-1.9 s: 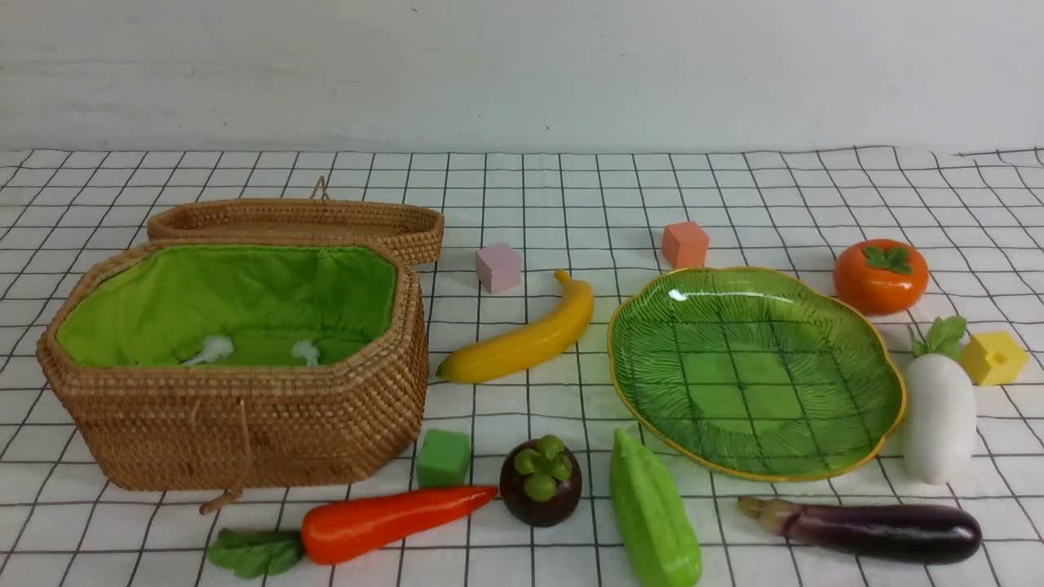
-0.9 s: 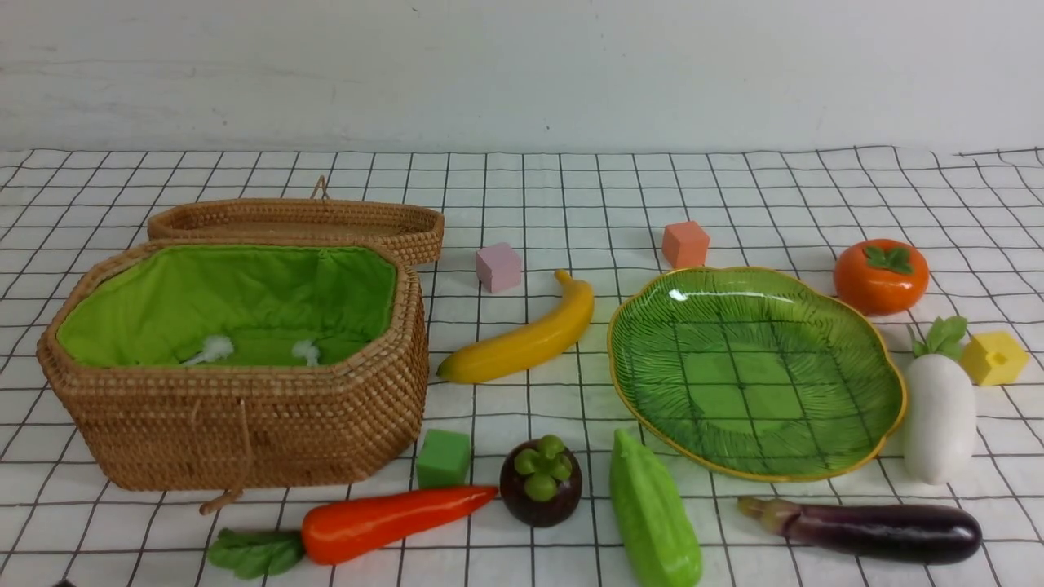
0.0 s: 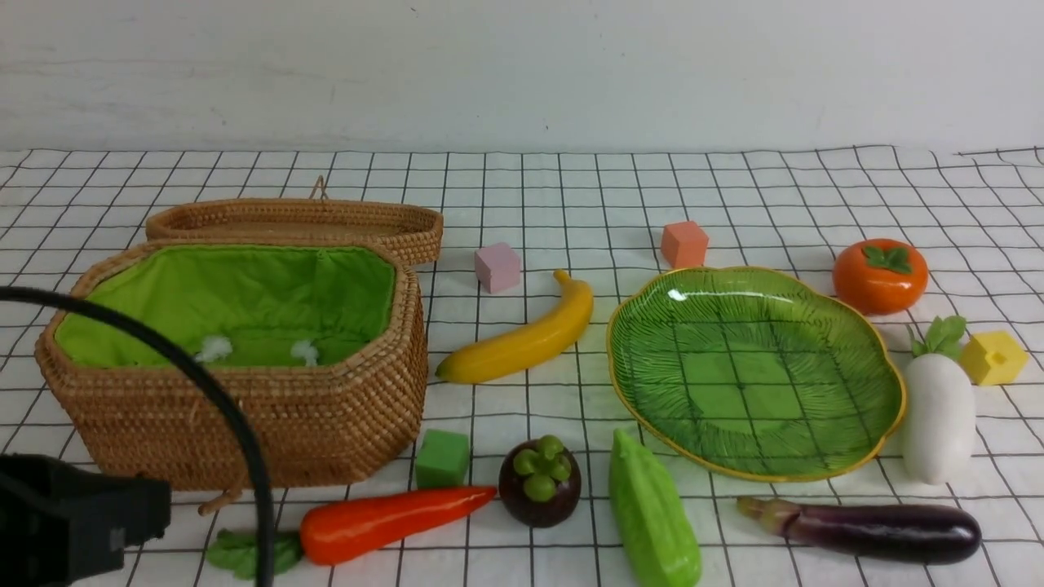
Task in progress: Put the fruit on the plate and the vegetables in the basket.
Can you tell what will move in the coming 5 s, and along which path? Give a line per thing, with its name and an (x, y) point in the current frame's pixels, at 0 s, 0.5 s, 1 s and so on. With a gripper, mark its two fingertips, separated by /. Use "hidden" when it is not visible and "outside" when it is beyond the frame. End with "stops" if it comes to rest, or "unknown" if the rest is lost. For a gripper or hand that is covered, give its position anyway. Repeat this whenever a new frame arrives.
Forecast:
orange carrot with green leaves: (359, 528) (359, 528) (359, 528) (359, 530) (359, 531) (359, 539) (354, 557) (316, 444) (226, 323) (250, 355) (261, 369)
robot's left gripper: (158, 509)/(158, 509) outside outside (370, 528)/(387, 563) (365, 497)/(385, 566) (368, 506)/(385, 556) (365, 532)/(384, 575) (334, 479)/(348, 537) (169, 262)/(183, 312) (176, 248)/(198, 317) (279, 323)/(321, 335)

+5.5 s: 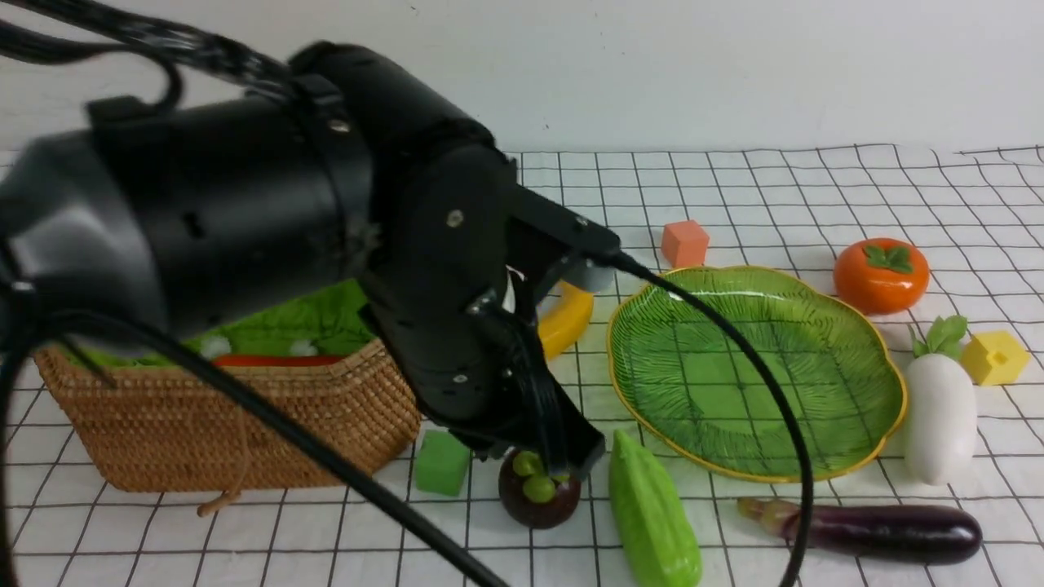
dark purple mangosteen: (540, 481) (536, 477) (532, 473) (700, 401) (755, 397) (734, 419) stops
yellow banana: (527, 339) hidden hidden (527, 339) (527, 339) (527, 339) (527, 339) (526, 337) (514, 331) (737, 277) (751, 342)
robot's left gripper: (496, 435)/(496, 435) (548, 419)/(588, 479) (533, 432)/(561, 498) (719, 297)/(785, 345) (763, 335)/(832, 390) (672, 207)/(687, 220) (508, 303)/(528, 322) (498, 310)/(529, 353) (500, 337)/(521, 362) (718, 272)/(739, 304) (715, 291)/(760, 353)

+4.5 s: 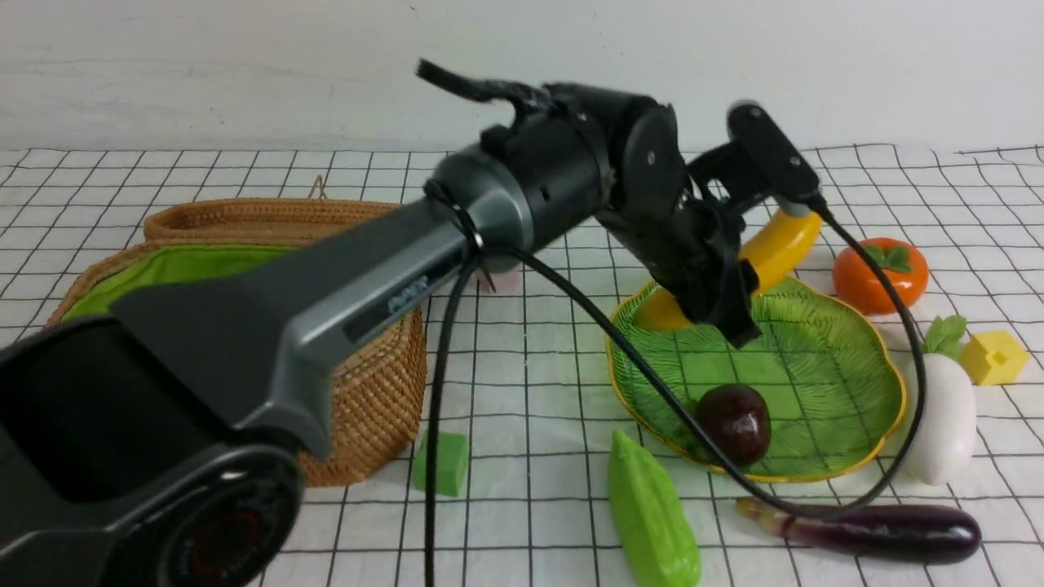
yellow banana: (737, 277) (751, 342) (779, 373) (797, 383) stops
light green gourd: (654, 512) (654, 512) (654, 512) (654, 512) (654, 512) (653, 512) (599, 474) (347, 274) (228, 296) hidden hidden
robot's left gripper: (718, 272)/(739, 304) (715, 291)/(760, 353) (658, 306)/(659, 306) (379, 381)/(379, 381) (138, 542)/(138, 542) (187, 557)/(187, 557) (194, 564)/(194, 564) outside outside (71, 471)/(71, 471) outside
robot's right gripper: outside outside outside outside (707, 529)/(718, 526) (639, 528)/(730, 511) (617, 551)/(672, 538) (431, 339)/(486, 307) (198, 285)/(244, 229) (414, 187)/(441, 163) (896, 327)/(898, 325)

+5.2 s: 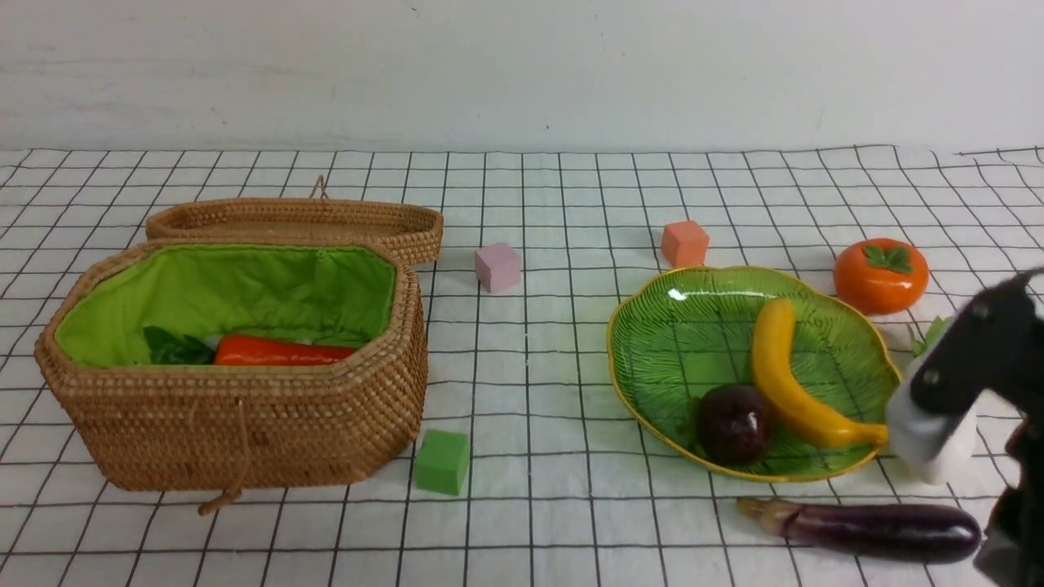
purple eggplant: (868, 528) (858, 532) (818, 536) (667, 462) (268, 209) (279, 353) (286, 350) stops
white radish with green leaves: (940, 408) (940, 408) (940, 408) (940, 408) (940, 408) hidden (940, 408) (940, 408) (940, 408) (961, 417) (989, 398)
robot's left gripper: outside outside outside (136, 519)/(136, 519) outside (57, 455)/(59, 456) (176, 406)/(177, 408) (205, 477)/(206, 479) (209, 497)/(210, 499) (209, 500)/(210, 501) (174, 470)/(174, 471)
robot's right gripper: (989, 547)/(1001, 525) (901, 584)/(931, 500) outside/(889, 551) (747, 555)/(770, 496) (264, 266)/(308, 219) (276, 305)/(331, 236) (836, 29)/(850, 24) (961, 404)/(1038, 441) (923, 394)/(993, 424) (912, 425)/(980, 454) (934, 416)/(997, 440)

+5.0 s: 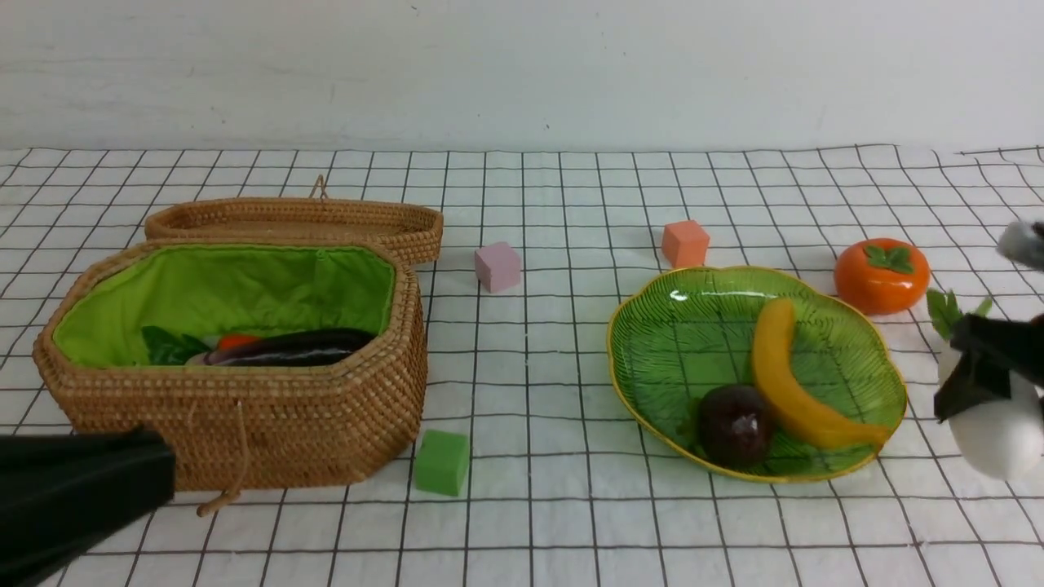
white radish with green leaves: (989, 398) (454, 82) (317, 254) (235, 357) stops
orange persimmon: (881, 277) (881, 277) (881, 277) (881, 277) (881, 277) (879, 275) (850, 279) (804, 289) (757, 298) (708, 298) (701, 306)
robot's left gripper: (174, 470)/(174, 471) outside outside (143, 361)/(144, 362) (274, 496)/(275, 498) (273, 448)/(275, 451) (217, 291)/(219, 294) (196, 299)/(199, 301) (199, 370)/(203, 372) (189, 389)/(193, 392) (100, 517)/(100, 517)
robot's right gripper: (934, 416)/(997, 440) (409, 125)/(469, 92) (237, 301)/(285, 242) (585, 64)/(625, 33) (950, 182)/(980, 186) (890, 250)/(949, 287) (852, 256)/(898, 289) (861, 247)/(904, 273) (734, 265)/(784, 277) (755, 257)/(826, 264) outside

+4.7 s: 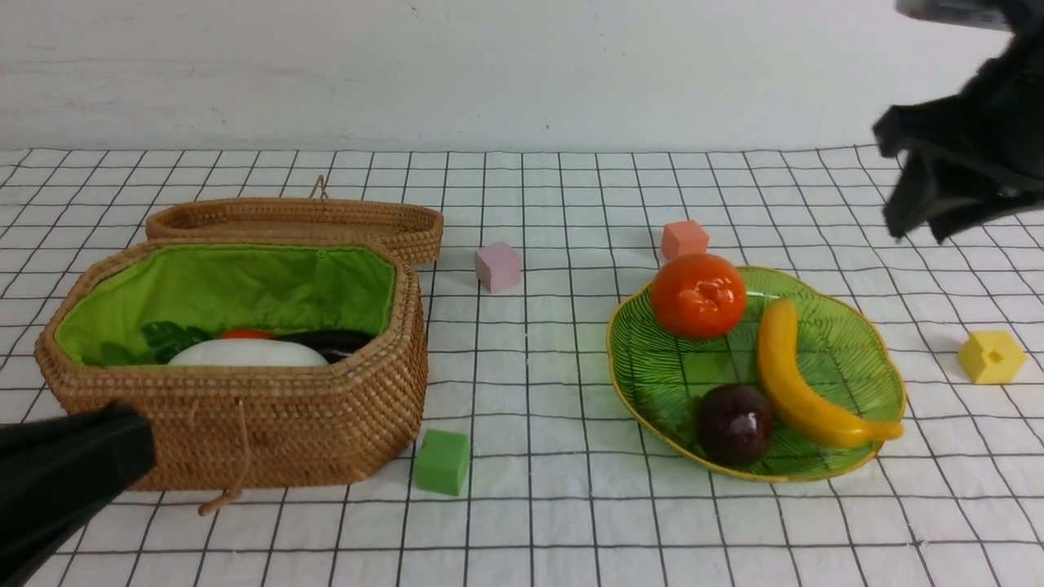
robot's left gripper: (150, 429)/(150, 429) (96, 526)/(96, 526) (127, 569)/(127, 569) (129, 572)/(129, 572) (129, 573)/(131, 575) (132, 578)/(134, 581) (110, 555)/(115, 559) outside outside stops
robot's right gripper: (878, 222)/(920, 224) outside outside outside outside outside stops

